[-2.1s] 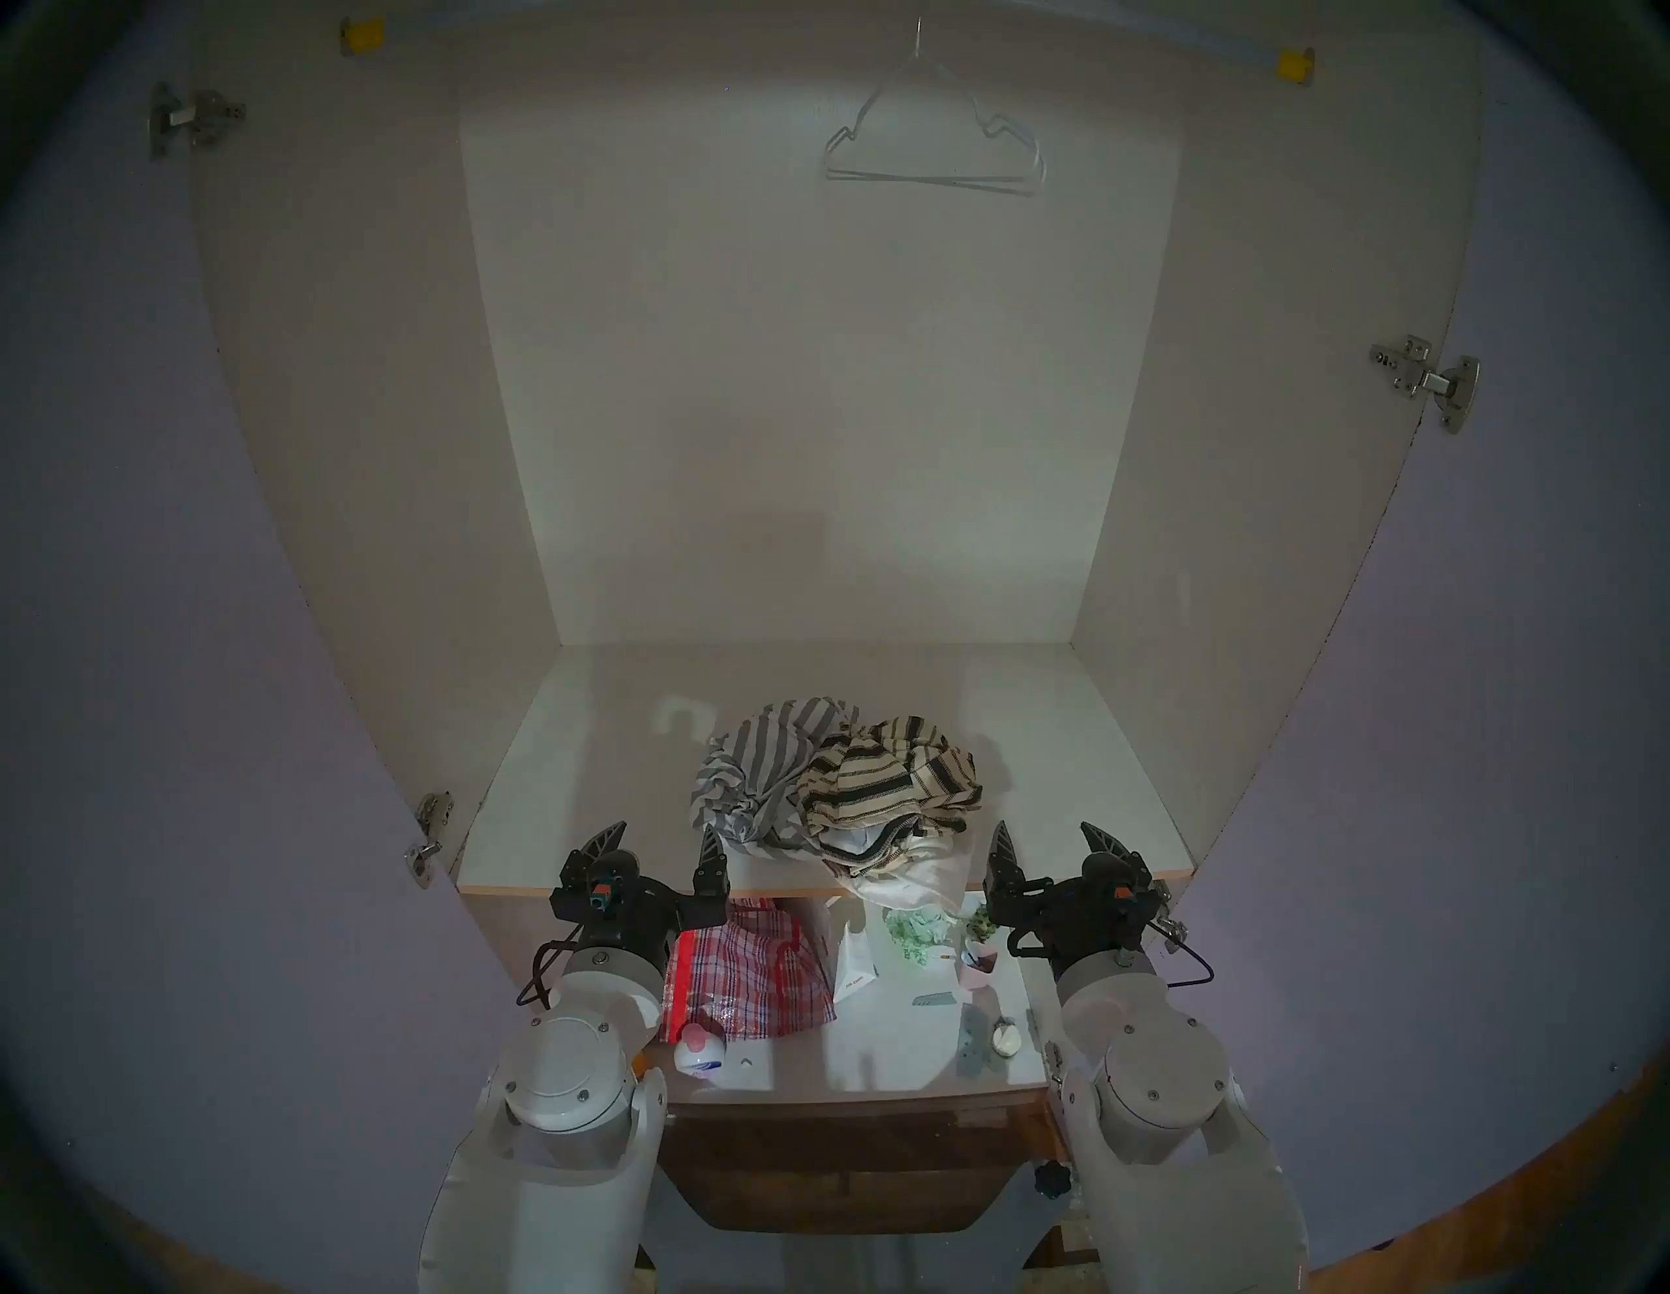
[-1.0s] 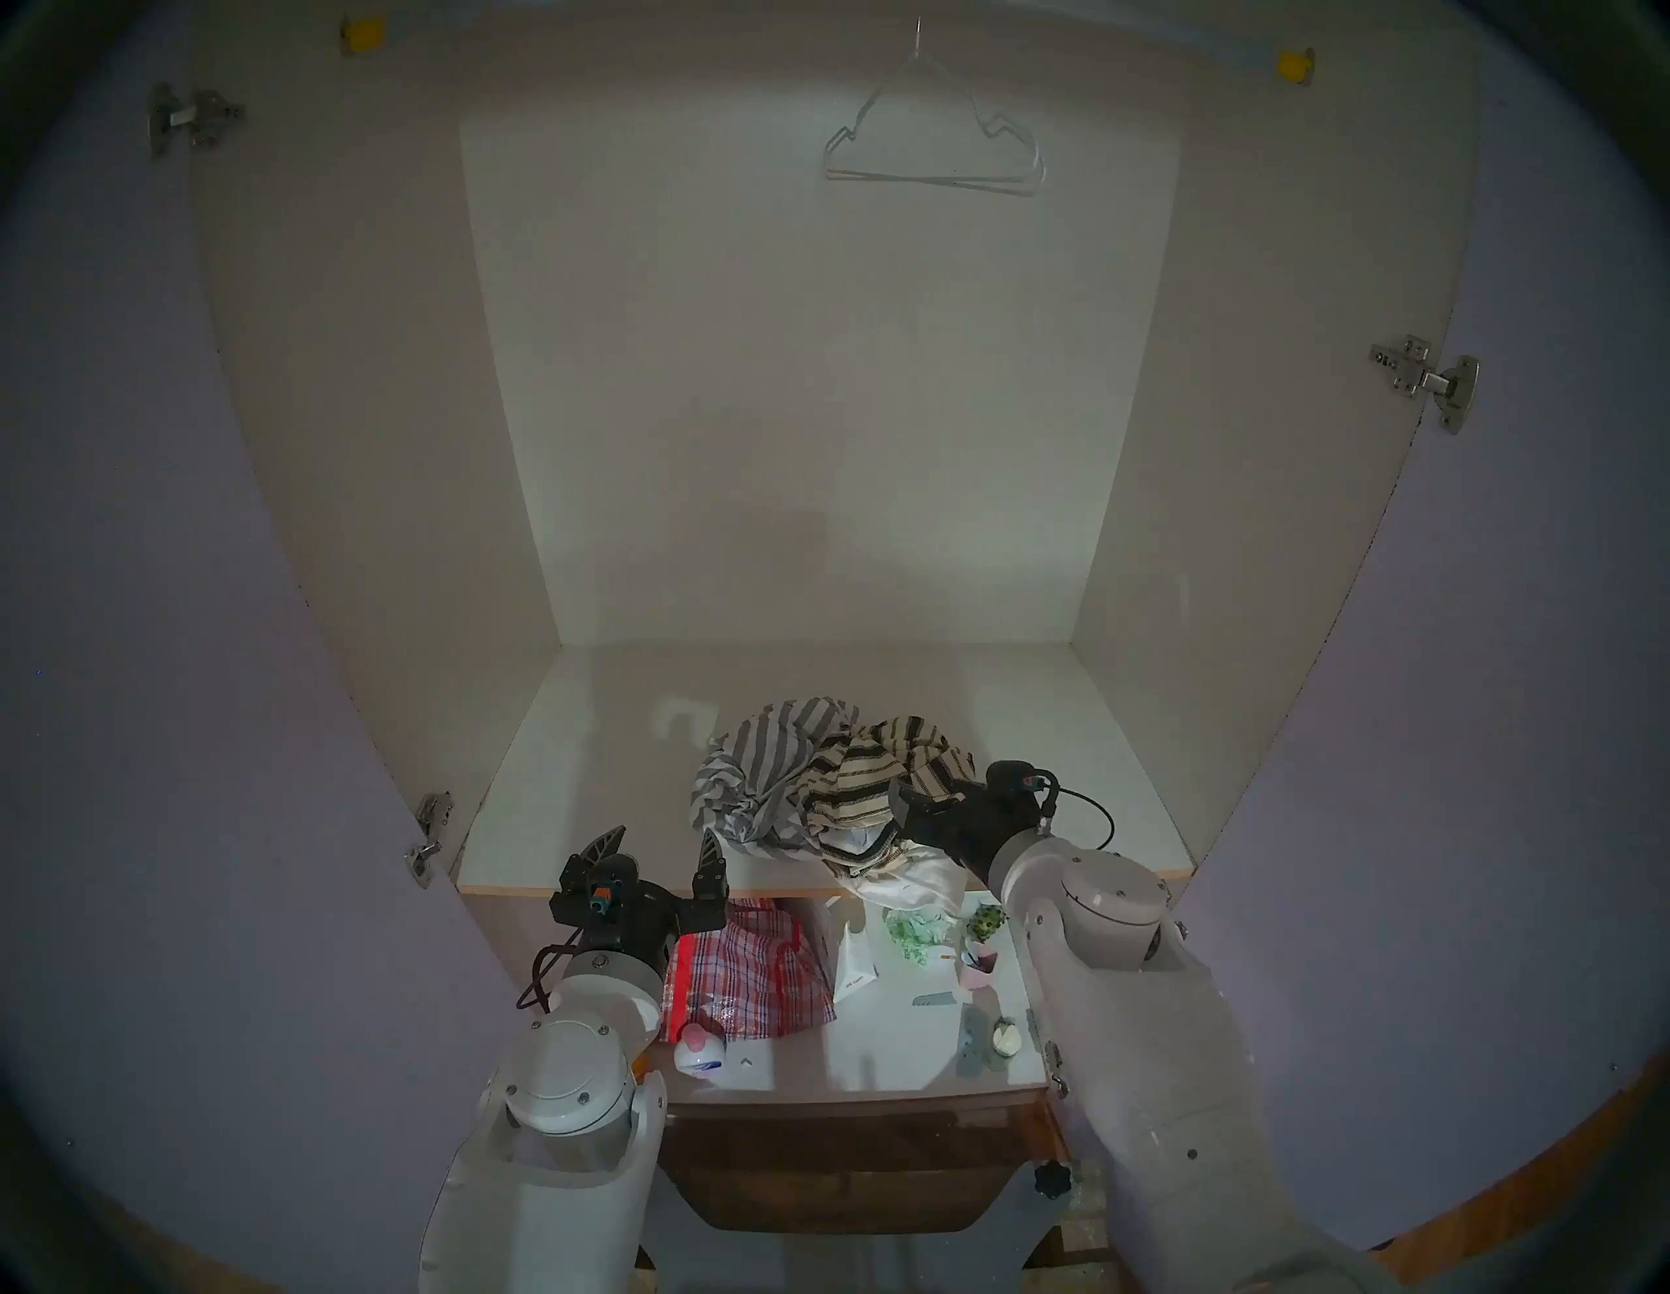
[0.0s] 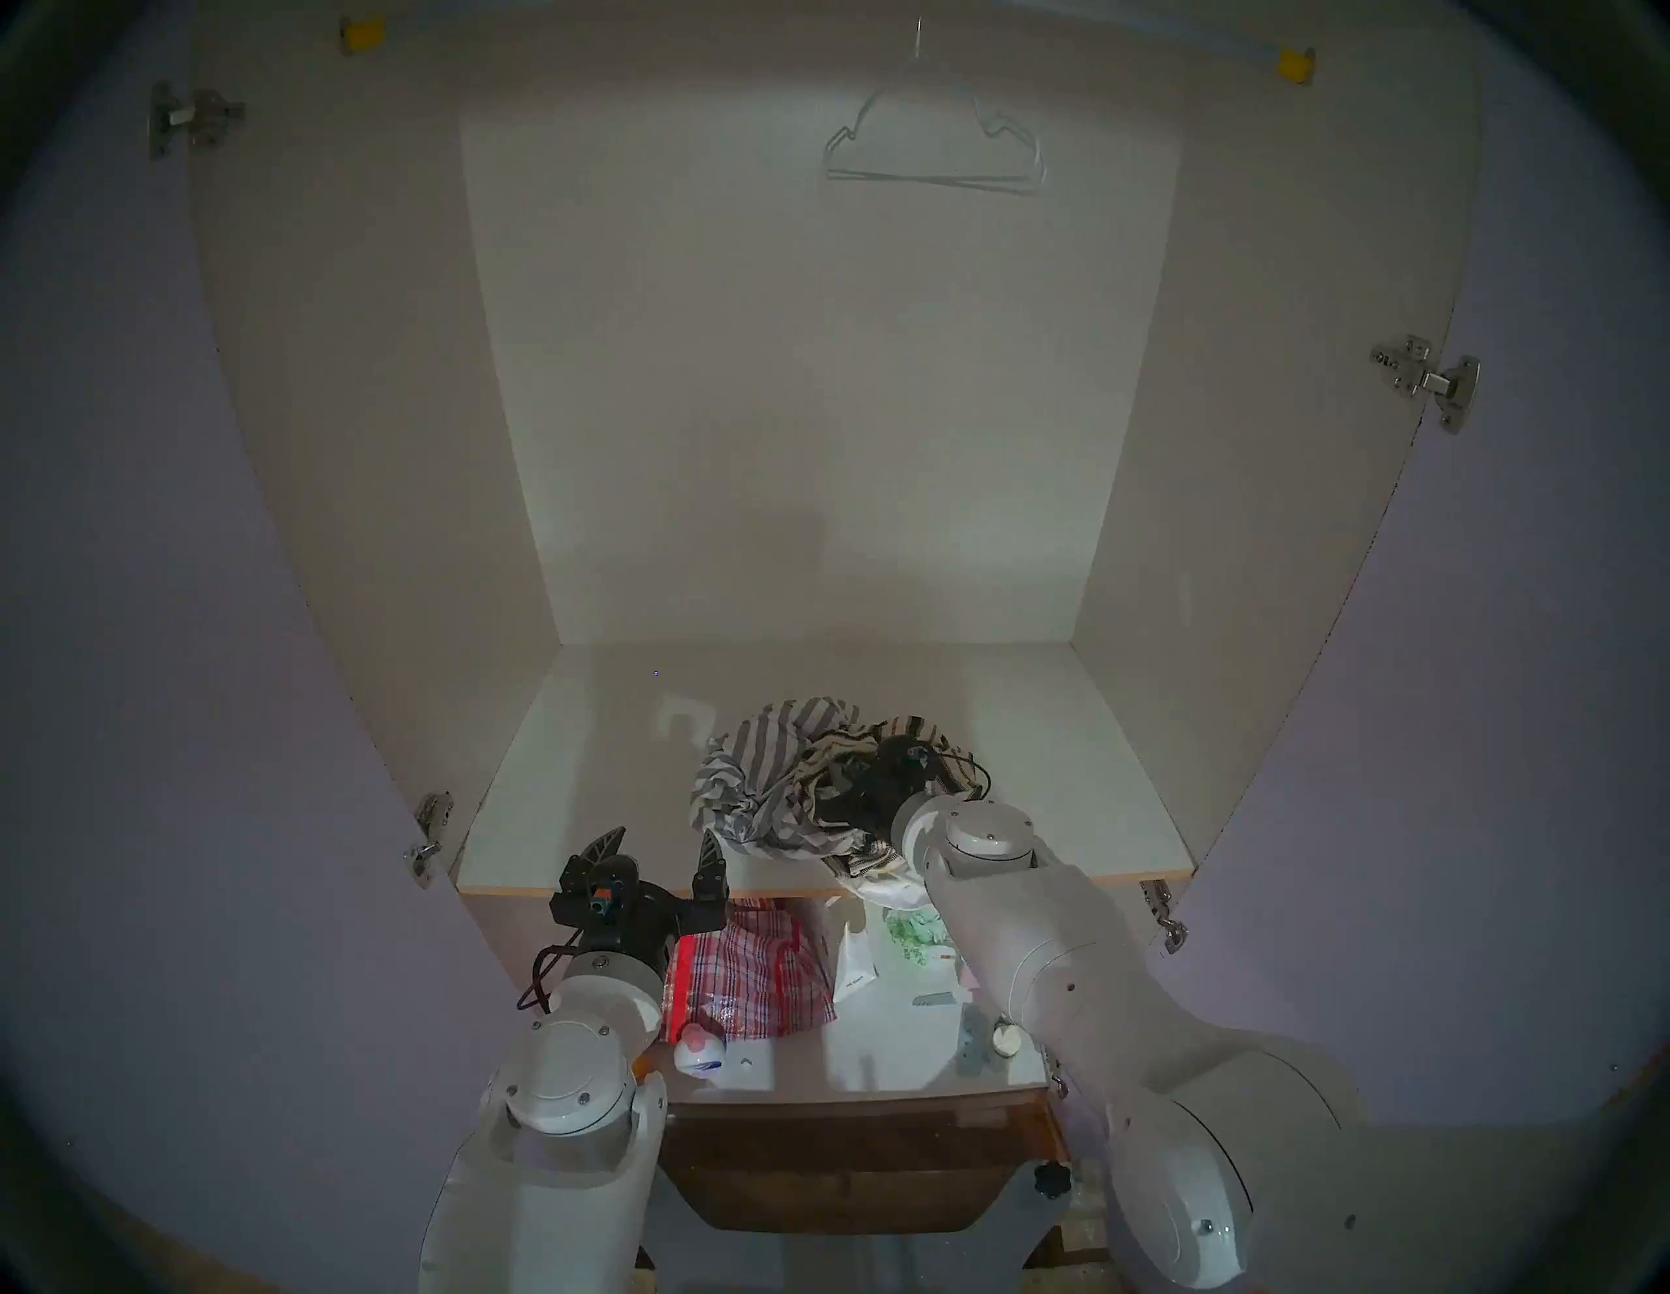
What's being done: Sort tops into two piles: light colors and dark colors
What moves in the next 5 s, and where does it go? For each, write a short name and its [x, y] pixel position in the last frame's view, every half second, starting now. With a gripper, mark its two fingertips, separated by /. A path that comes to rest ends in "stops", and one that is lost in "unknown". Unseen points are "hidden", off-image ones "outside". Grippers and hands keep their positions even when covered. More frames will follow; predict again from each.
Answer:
beige and black striped top: [890, 791] [901, 764] [914, 732] [930, 690] [976, 626] [1036, 614] [1019, 698] [988, 756] stops
robot's right gripper: [829, 763]/[827, 764] [857, 638]/[855, 639] [942, 575]/[939, 575] [1022, 458]/[1019, 459] [1071, 374]/[1068, 374] [1127, 361]/[1124, 361] [1109, 473]/[1106, 473] [1093, 664]/[1090, 663] [1066, 740]/[1011, 717] [1033, 780]/[984, 748] [1021, 746]/[1020, 745]

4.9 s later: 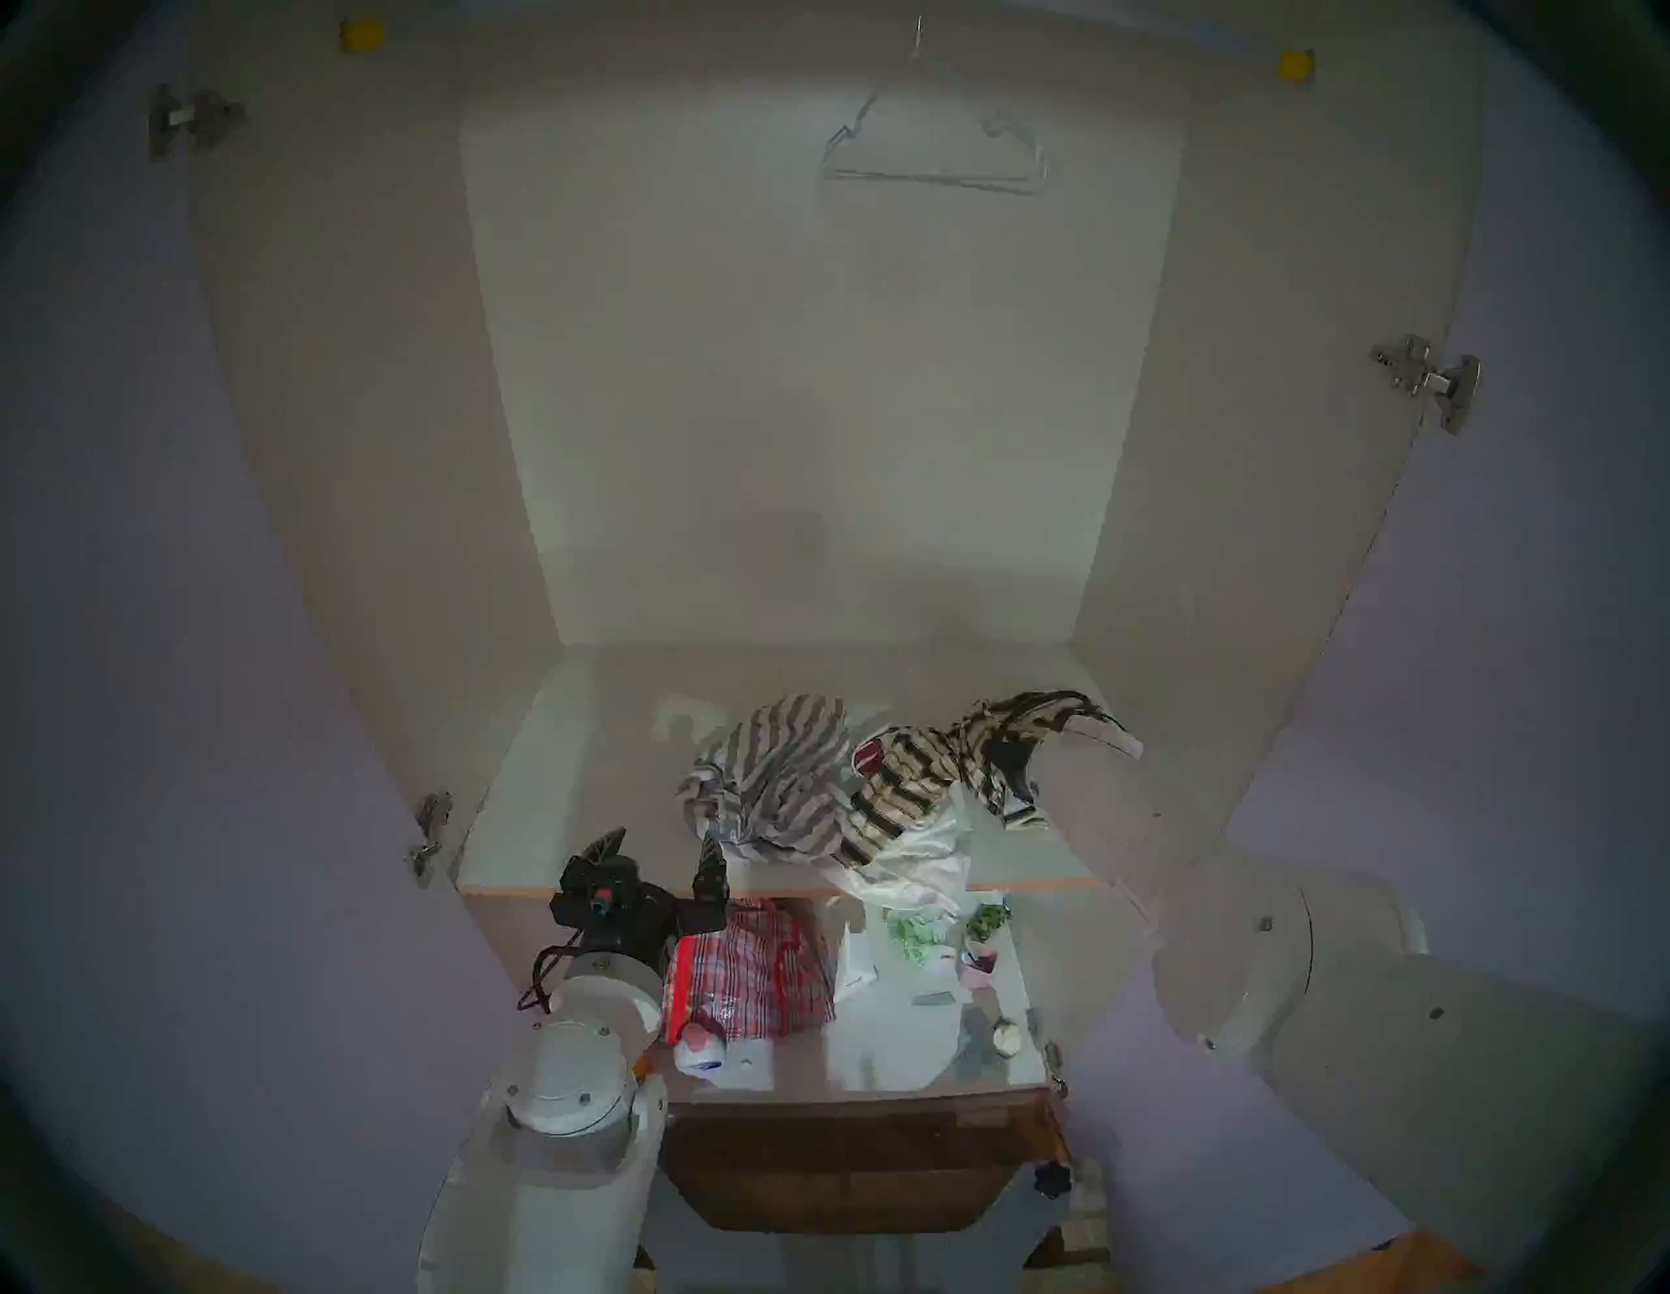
robot's right gripper: [1018, 772]/[1016, 771] [1097, 693]/[1095, 692] [1079, 744]/[1020, 733] [960, 716]/[904, 710] [1090, 757]/[1032, 734] [950, 746]/[896, 733] [911, 787]/[892, 782] [905, 779]/[880, 776] [883, 811]/[879, 810] [895, 779]/[885, 779] [907, 788]/[890, 789]

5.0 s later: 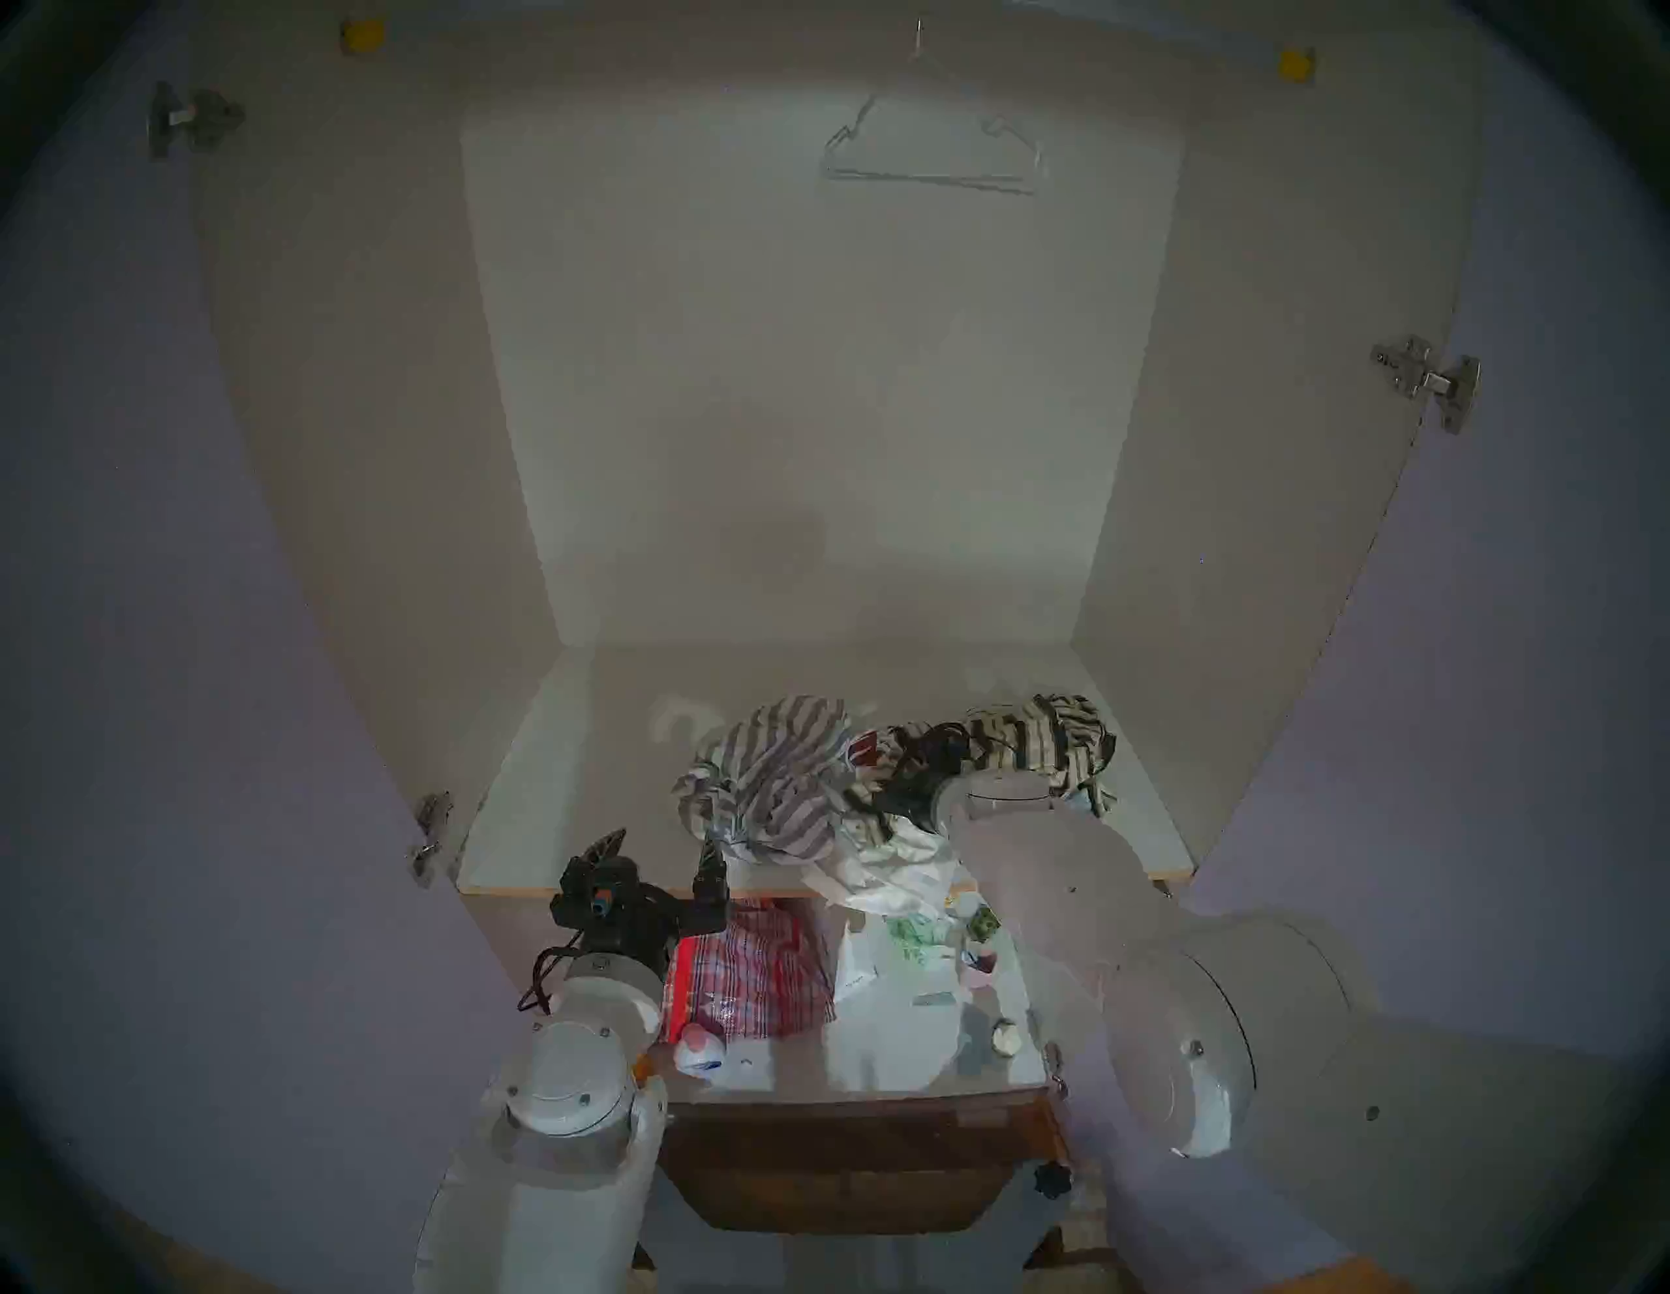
beige and black striped top: [992, 762] [992, 762] [992, 757] [999, 749] [1006, 742] [1026, 736] [1038, 746] [1034, 757] stops
robot's left gripper: [622, 829]/[701, 831] [622, 829]/[701, 831] [622, 829]/[701, 831] [622, 829]/[701, 831] [622, 830]/[701, 832] [622, 830]/[701, 831] [622, 829]/[702, 831] [622, 829]/[702, 831] [622, 830]/[701, 832] [714, 810]/[781, 847] [747, 839]/[792, 891]
robot's right gripper: [907, 788]/[890, 789] [922, 784]/[867, 786] [911, 761]/[878, 761] [893, 742]/[891, 742] [927, 659]/[925, 659] [1060, 612]/[1057, 612] [1123, 680]/[1120, 679] [1134, 728]/[1132, 728] [1078, 639]/[1020, 648] [1086, 657]/[1030, 664] [1090, 659]/[1033, 665]

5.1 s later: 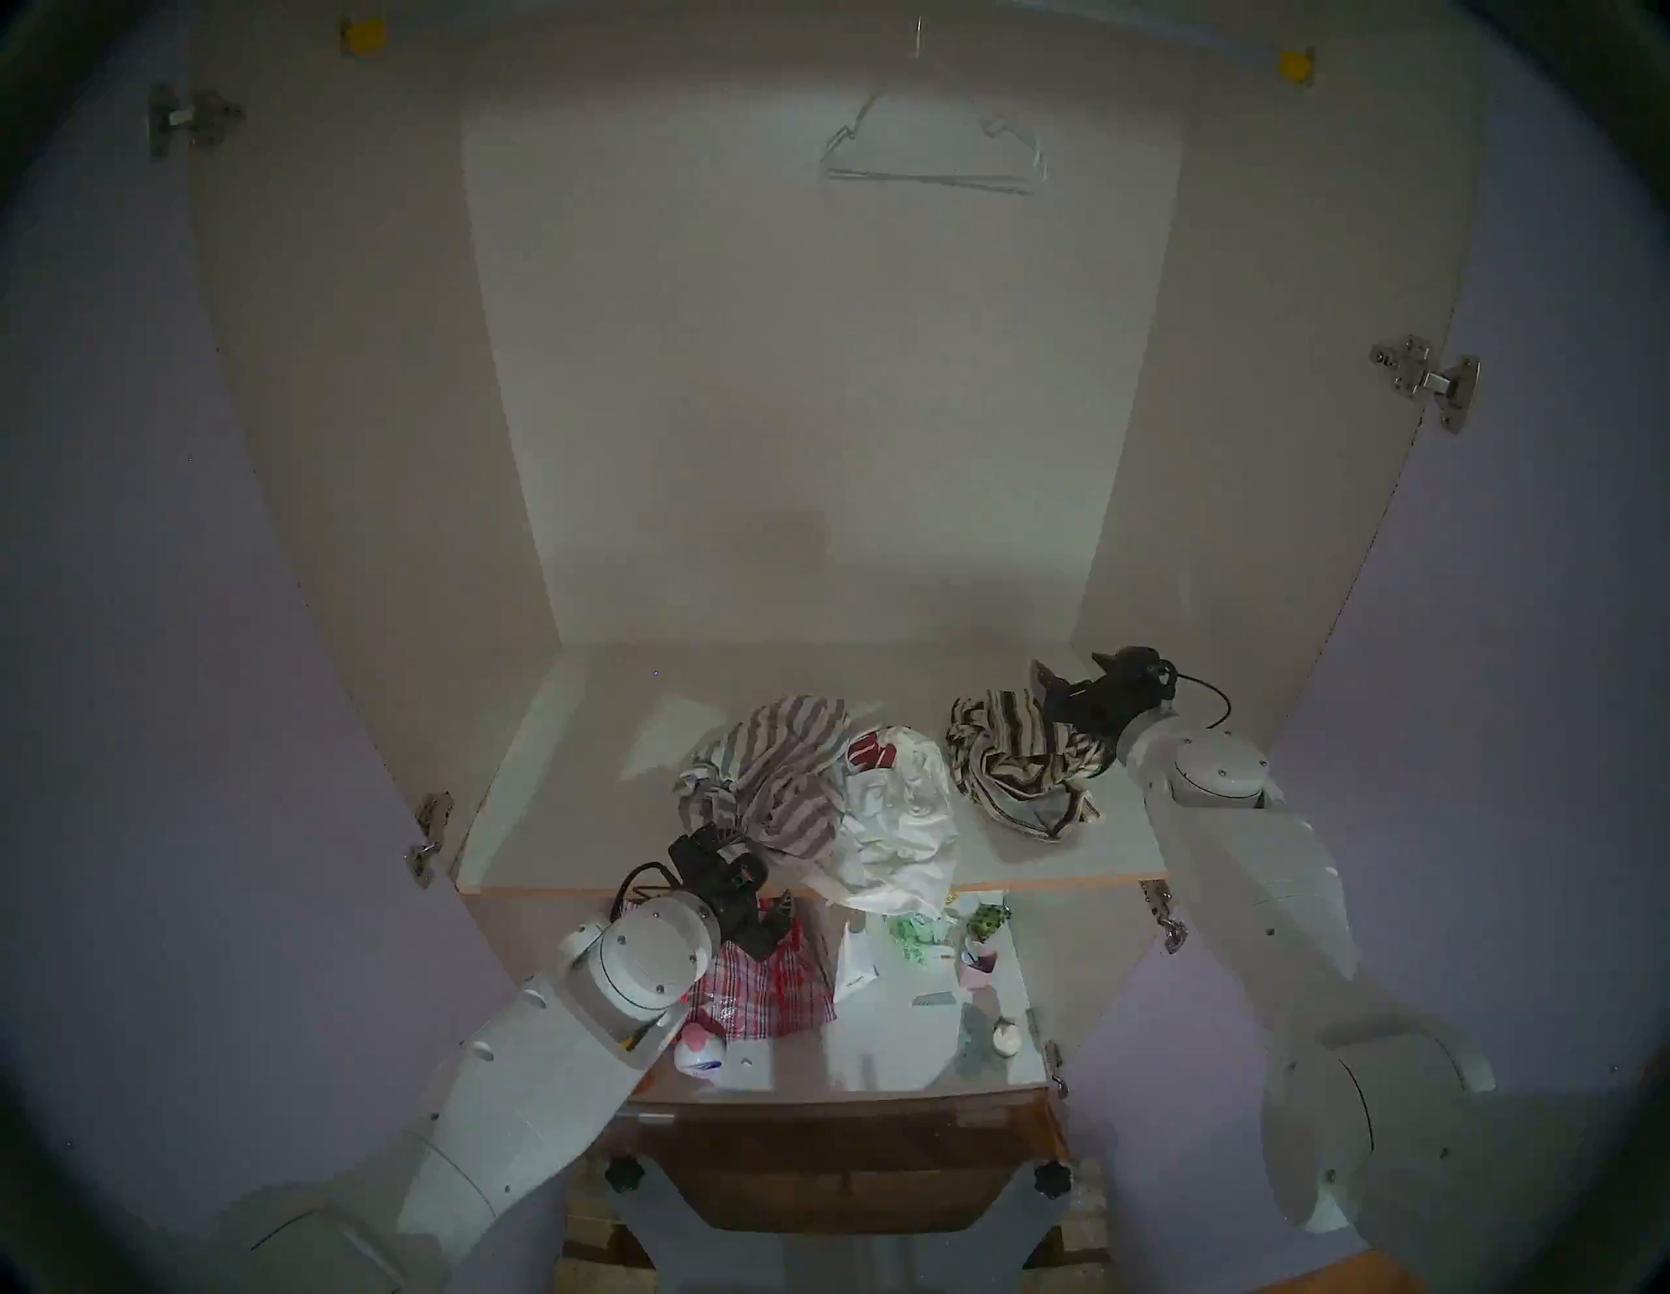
grey and white striped top: [767, 777] [767, 777] [767, 776] [767, 769] [766, 755] [765, 741] [786, 699] [811, 684] [812, 674] [815, 666] [817, 658]
robot's left gripper: [741, 835]/[785, 887] [777, 803]/[808, 860] [814, 785]/[815, 787] [797, 811]/[807, 843] [791, 838]/[797, 862] [765, 714]/[766, 716] [781, 623]/[783, 625] [806, 579]/[808, 581] [808, 569]/[810, 571] [822, 519]/[825, 520] [838, 500]/[841, 501]
robot's right gripper: [1090, 659]/[1033, 665] [1091, 659]/[1034, 665] [1091, 659]/[1034, 664] [1091, 659]/[1034, 664] [1091, 659]/[1034, 664] [1091, 659]/[1035, 664] [1091, 659]/[1035, 664] [1089, 659]/[1032, 665] [1015, 670]/[959, 690] [937, 662]/[883, 680] [885, 670]/[833, 686]

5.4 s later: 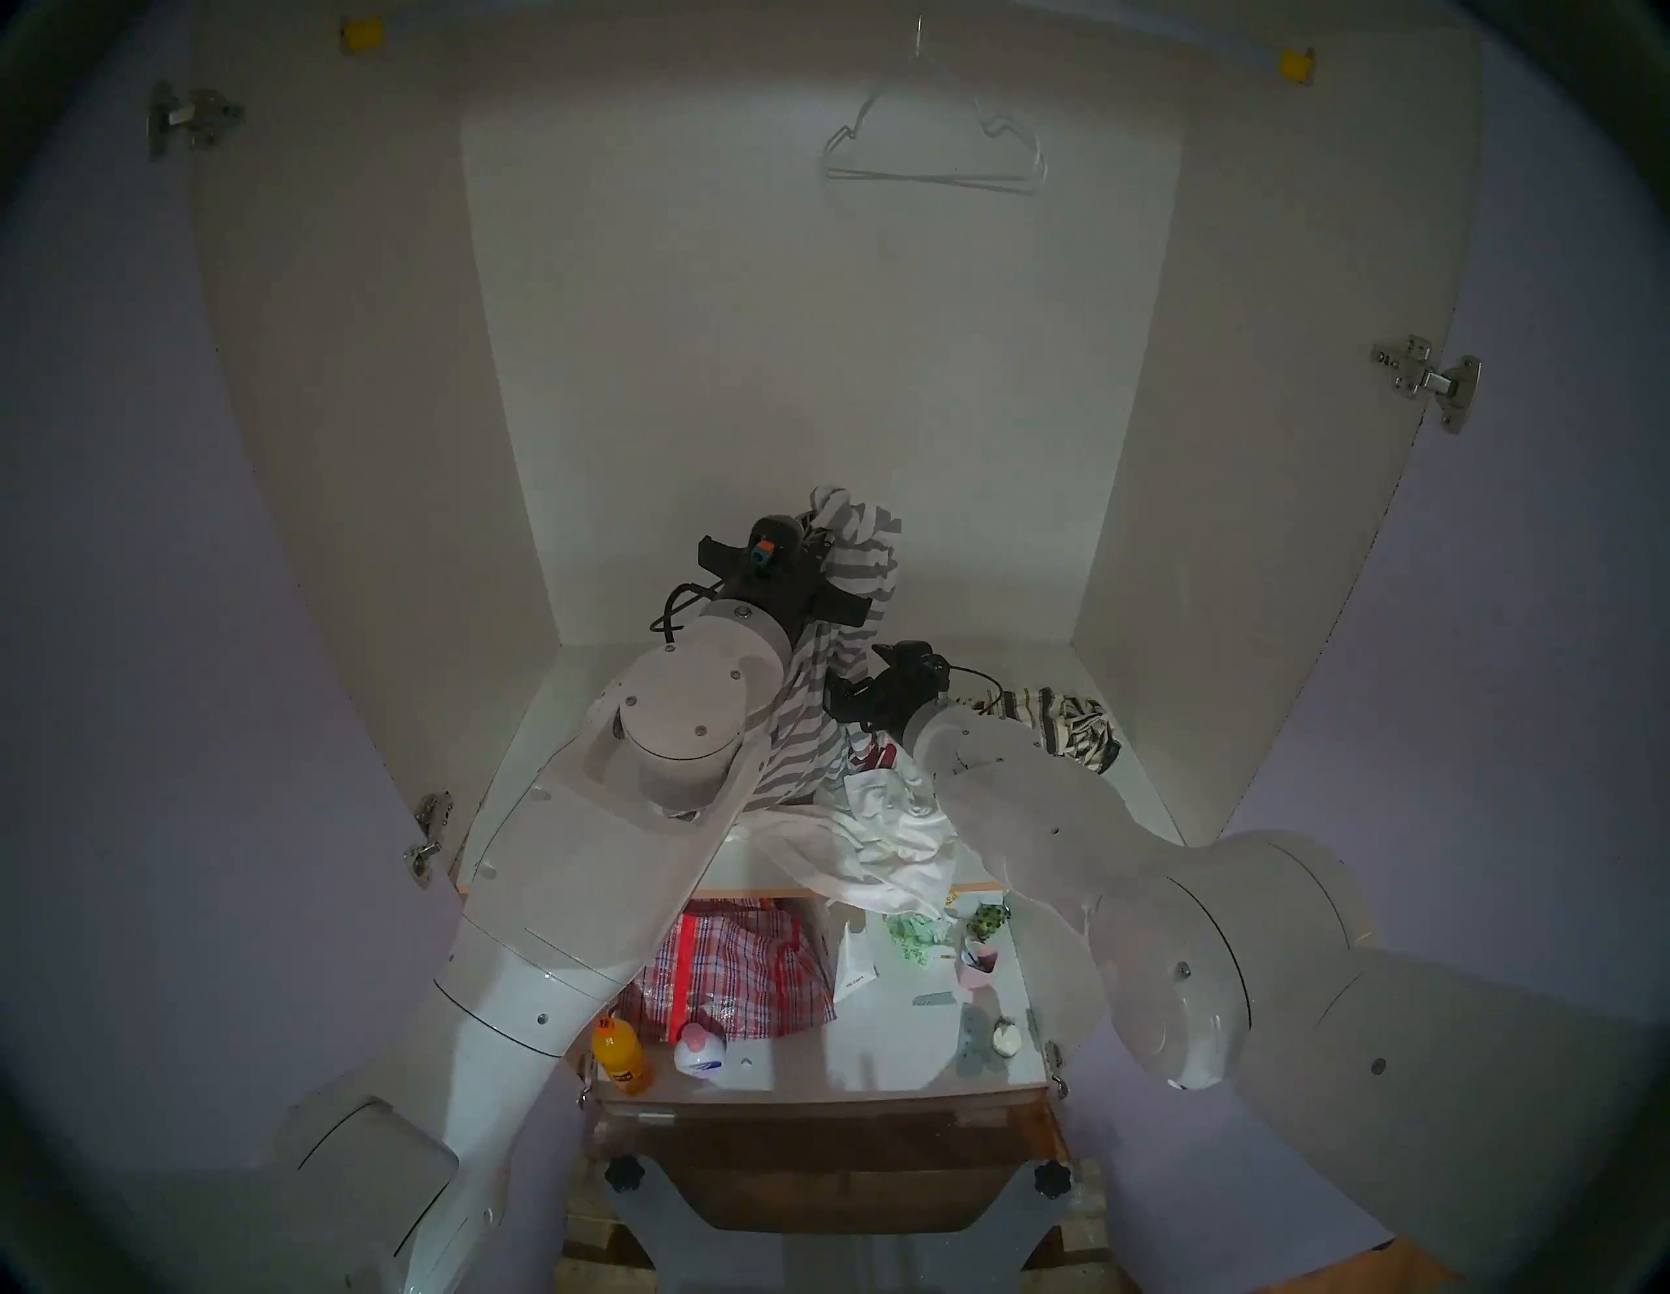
grey and white striped top: [819, 652] [817, 654] [817, 657] [877, 647] [953, 669] [1022, 669] [1032, 706] [1031, 733] stops
robot's left gripper: [823, 511]/[826, 512] [818, 515]/[821, 516] [826, 509]/[829, 510] [719, 513]/[796, 536] [700, 537]/[777, 557] [701, 535]/[777, 554] [700, 533]/[777, 553] [700, 534]/[777, 553] [700, 533]/[777, 552] [700, 534]/[777, 553] [715, 543]/[790, 568]
robot's right gripper: [870, 649]/[816, 663] [846, 648]/[795, 670] [836, 643]/[834, 644] [948, 603]/[946, 603] [1032, 573]/[1030, 573] [1121, 541]/[1119, 541] [1120, 630]/[1117, 630] [1140, 694]/[1082, 672] [1075, 689]/[1024, 656] [1092, 642]/[1034, 620] [1070, 551]/[1009, 552]

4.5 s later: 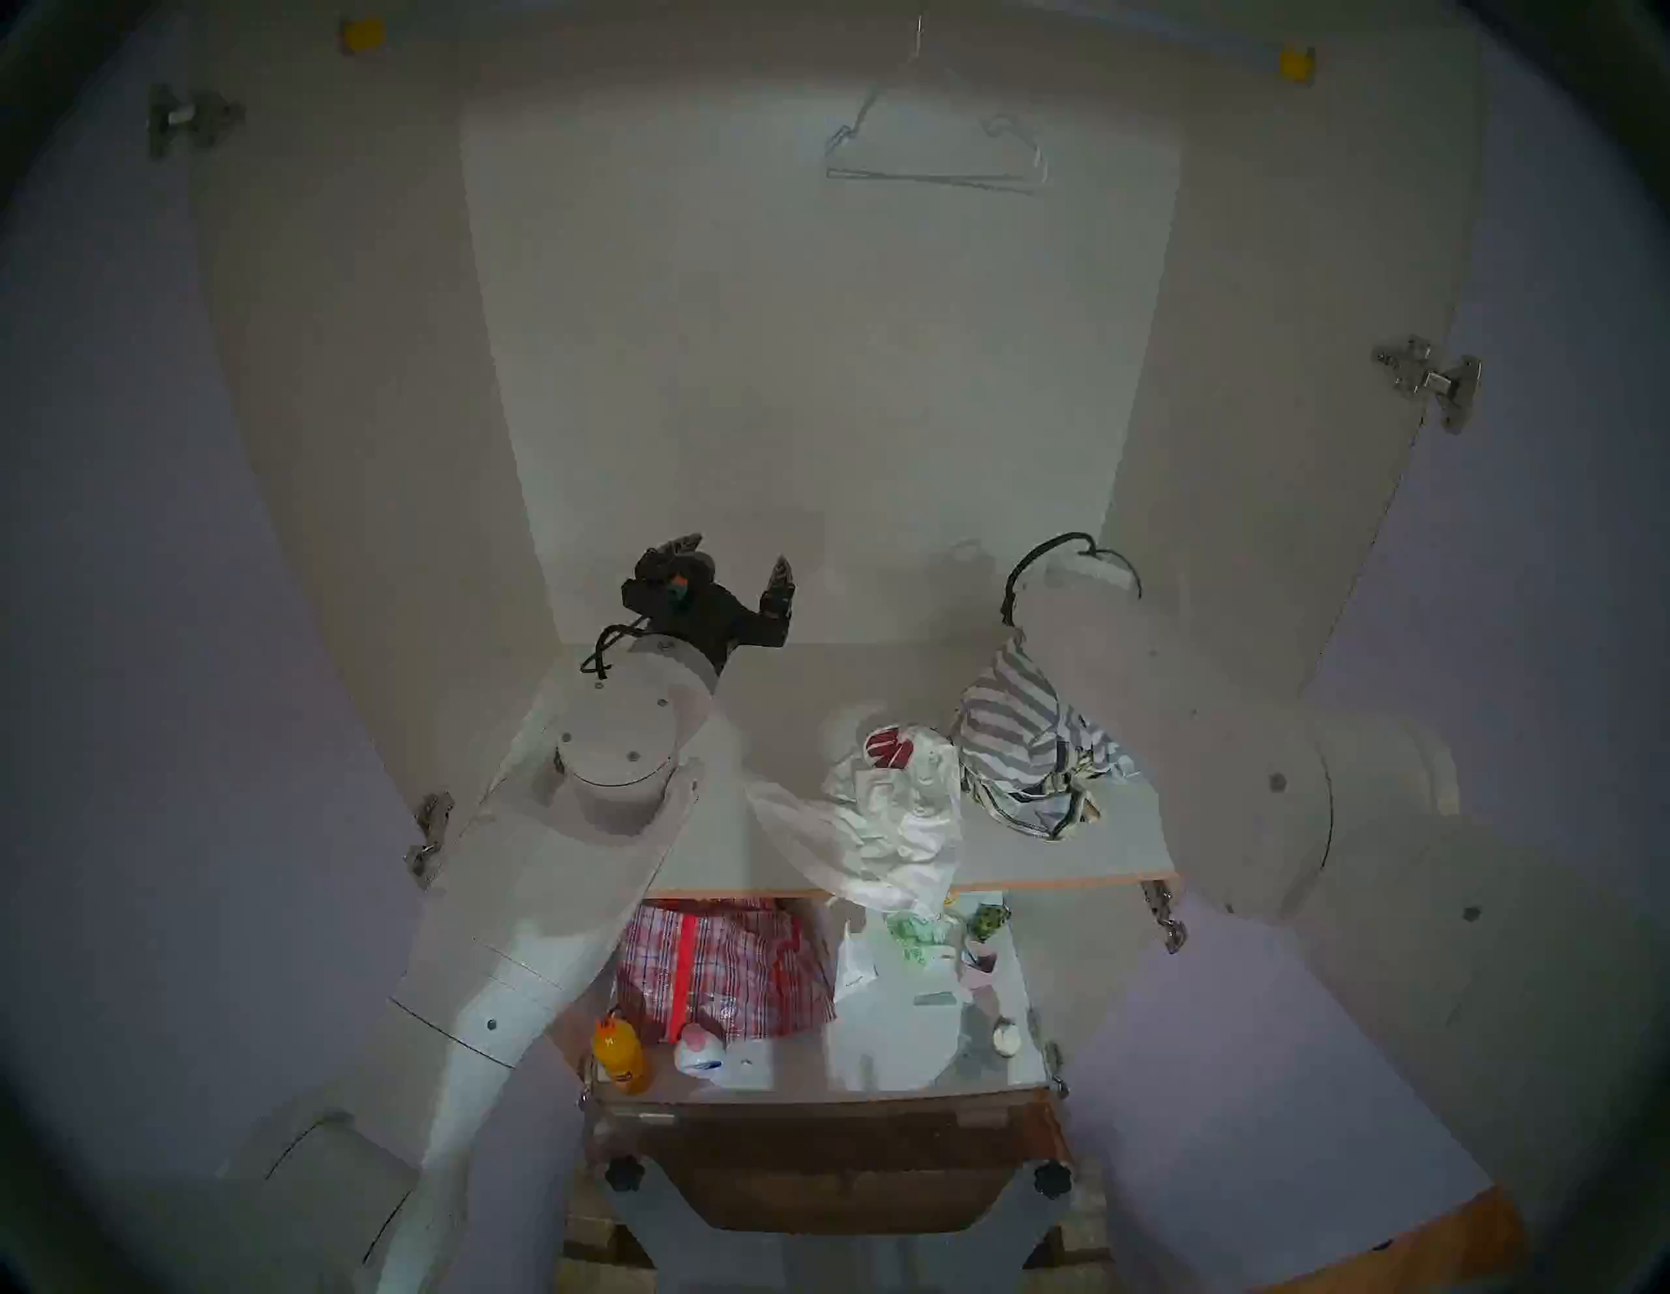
robot's left gripper: [700, 534]/[777, 553] [715, 543]/[790, 568] [822, 641]/[866, 705] [844, 674]/[878, 735] [891, 661]/[926, 720] [908, 657]/[949, 709] [838, 641]/[892, 679] [826, 658]/[887, 683] [834, 716]/[889, 745] [855, 758]/[911, 781] [900, 781]/[949, 819]
robot's right gripper: [1092, 642]/[1034, 620] [1070, 551]/[1009, 552] [1078, 605]/[1017, 604] stops

